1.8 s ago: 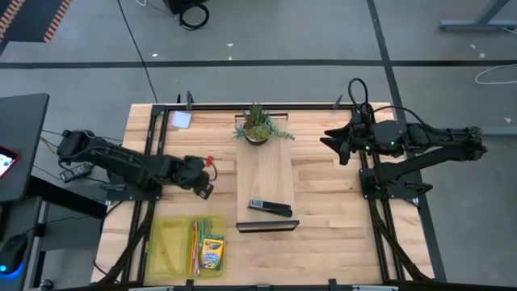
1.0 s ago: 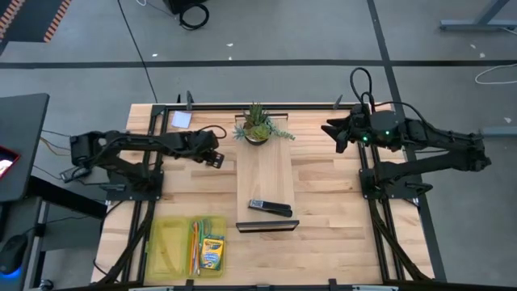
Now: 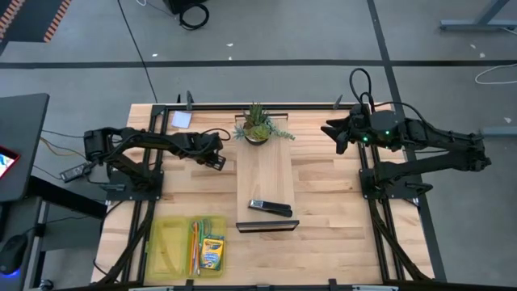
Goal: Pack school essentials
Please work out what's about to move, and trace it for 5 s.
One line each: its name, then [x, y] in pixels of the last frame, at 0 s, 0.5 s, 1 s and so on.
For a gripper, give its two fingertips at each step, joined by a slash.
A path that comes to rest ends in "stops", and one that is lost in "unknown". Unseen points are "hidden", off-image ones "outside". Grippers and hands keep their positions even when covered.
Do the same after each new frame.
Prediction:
small red eraser: hidden hidden hidden [204, 210] [208, 217] [212, 225] stops
robot's left gripper: [209, 160]/[214, 162] [210, 163]/[211, 164] [208, 176]/[210, 177] [205, 211]/[206, 212] [213, 221]/[213, 224] [214, 220]/[216, 231] [210, 195]/[211, 201] [205, 167]/[205, 168] [190, 142]/[190, 142] [188, 131]/[188, 132] [189, 124]/[192, 125]
robot's right gripper: [321, 128]/[326, 122] [321, 128]/[326, 122] [321, 128]/[326, 122] [321, 128]/[326, 122] [321, 127]/[326, 121] [320, 128]/[325, 122] [330, 127]/[332, 121] [340, 131]/[341, 128] [357, 126]/[357, 126] stops

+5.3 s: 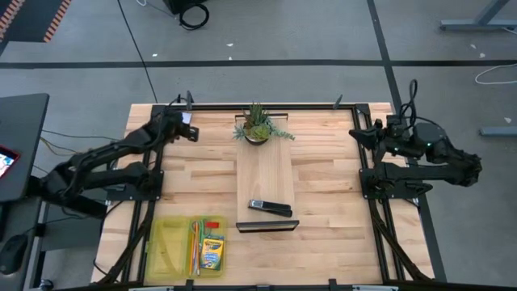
robot's left gripper: [184, 123]/[190, 125] [182, 116]/[192, 119] [178, 114]/[194, 116] [179, 117]/[196, 120] [187, 112]/[204, 114] [188, 107]/[205, 110] [188, 102]/[205, 106] [189, 100]/[206, 102] [185, 116]/[203, 116] [175, 118]/[193, 119] [172, 121]/[189, 123]
robot's right gripper: [348, 132]/[348, 132] [349, 129]/[349, 129] [349, 129]/[349, 129] [344, 133]/[344, 133] [324, 145]/[324, 145] [320, 151]/[320, 151] [318, 163]/[318, 163] [318, 168]/[318, 168] stops

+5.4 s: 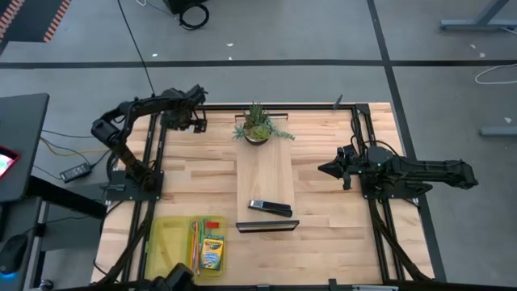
lavender sticky note pad: hidden [181, 120] [181, 120] [181, 120] [181, 120] [181, 120] [182, 121] [186, 123] [190, 126] stops
robot's left gripper: [178, 130]/[194, 132] [185, 119]/[200, 122] [186, 118]/[202, 122] [178, 121]/[191, 121] [177, 118]/[183, 118] [180, 126]/[182, 126] [180, 125]/[181, 125] [185, 129]/[185, 129] [194, 135]/[194, 135] [188, 125]/[189, 126] [183, 113]/[191, 114]

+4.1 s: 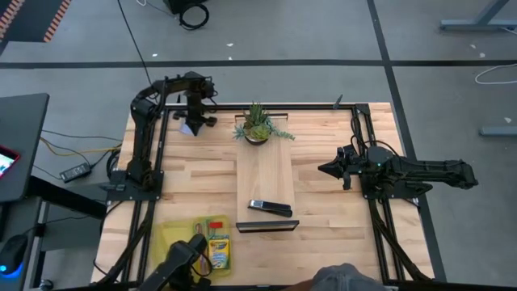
lavender sticky note pad: [190, 126] [190, 126] [190, 126] [190, 126] [190, 126] [190, 126] [198, 128] [204, 130] stops
robot's left gripper: [196, 136]/[196, 136] [187, 123]/[188, 123] [184, 114]/[192, 116] [180, 120]/[187, 120] [183, 122]/[187, 121] [189, 130]/[191, 130] [197, 136]/[198, 136] [213, 144]/[213, 144] [197, 132]/[201, 133] [193, 128]/[200, 128] [195, 129]/[200, 129]

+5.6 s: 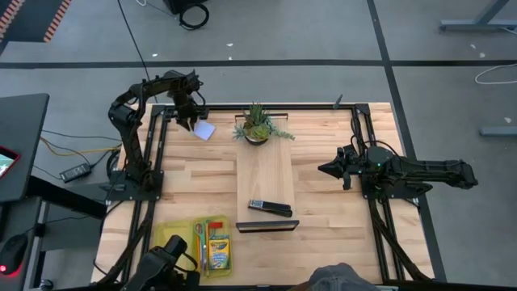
lavender sticky note pad: [204, 130] [204, 130] [204, 130] [204, 130] [204, 130] [204, 130] [205, 133] [206, 149] [204, 164] [203, 171] [203, 170]
robot's left gripper: [190, 131]/[193, 131] [195, 135]/[198, 136] [207, 111]/[208, 112] [203, 121]/[204, 121] [203, 133]/[204, 133] [202, 139]/[202, 139] [204, 141]/[204, 141] [202, 160]/[202, 160] [197, 175]/[198, 176] [198, 168]/[198, 168] [193, 163]/[193, 163]

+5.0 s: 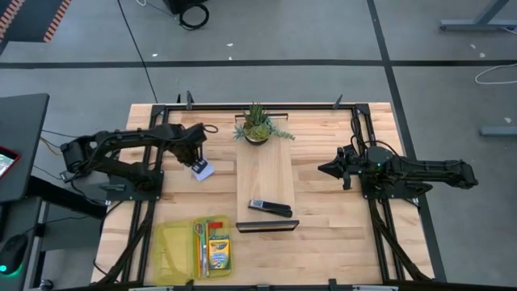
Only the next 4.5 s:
robot's left gripper: [193, 163]/[193, 163] [190, 155]/[193, 157] [191, 153]/[197, 157] [192, 154]/[196, 156] [192, 158]/[197, 160] [189, 155]/[194, 158] [190, 151]/[195, 154] [188, 153]/[193, 156] [191, 160]/[196, 163] [195, 165]/[199, 168]

